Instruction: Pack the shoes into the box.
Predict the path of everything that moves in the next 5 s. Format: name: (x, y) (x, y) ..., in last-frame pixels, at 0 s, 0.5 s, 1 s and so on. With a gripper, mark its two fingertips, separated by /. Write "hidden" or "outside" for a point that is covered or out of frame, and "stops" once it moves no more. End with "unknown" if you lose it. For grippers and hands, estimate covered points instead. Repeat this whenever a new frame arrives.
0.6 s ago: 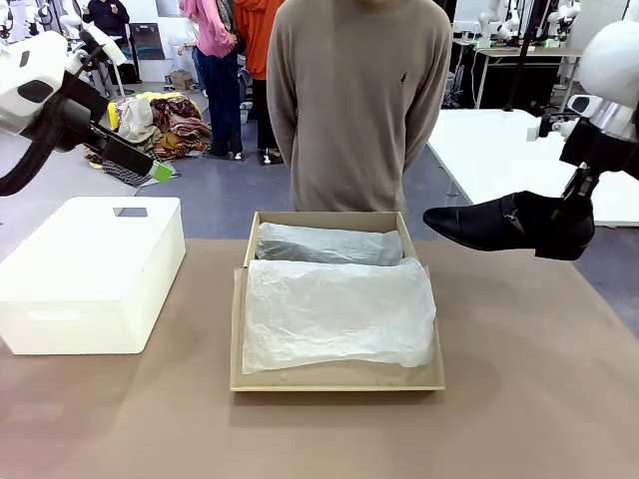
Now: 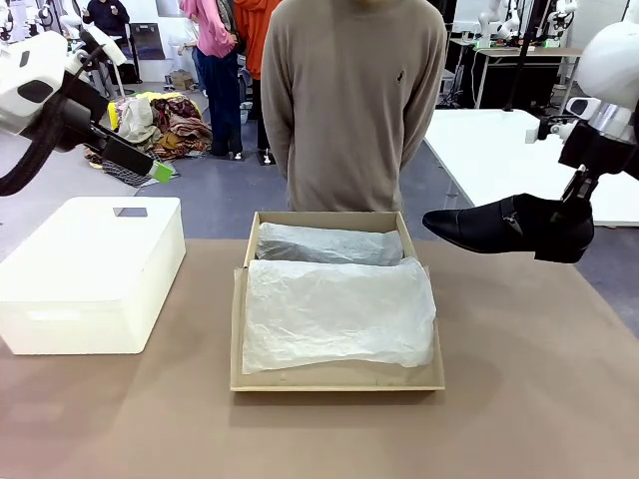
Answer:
black leather shoe: (515, 227) (496, 212) (478, 201) (464, 195) (453, 191) (446, 191) (421, 189) (408, 190) (405, 191) (388, 194) (363, 200)
robot's right gripper: (553, 227)/(553, 228) (544, 223)/(544, 224) (511, 203)/(509, 203) (489, 195)/(486, 196) (491, 199)/(489, 199) (482, 199)/(480, 199) (450, 201)/(447, 200) (428, 205)/(425, 204) (431, 205)/(428, 205) (399, 212)/(397, 211) (354, 214)/(352, 213)

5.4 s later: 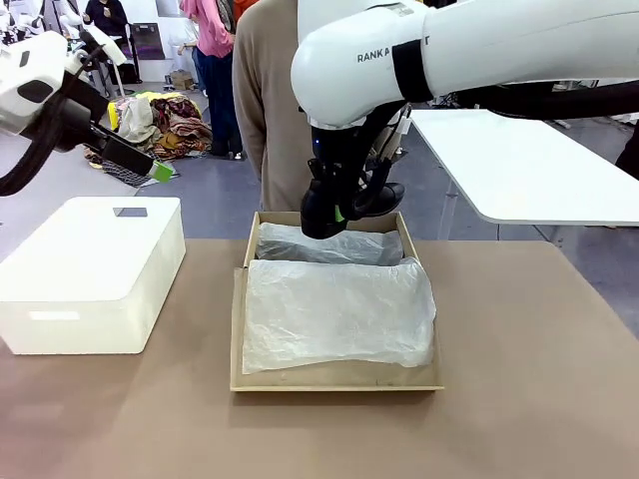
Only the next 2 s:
black leather shoe: (347, 202) (348, 202) (340, 210) (341, 213) (342, 217)
robot's right gripper: (342, 217)/(340, 216) (343, 218)/(341, 216) (321, 225)/(320, 223) (310, 226)/(310, 225) (310, 229)/(310, 228)

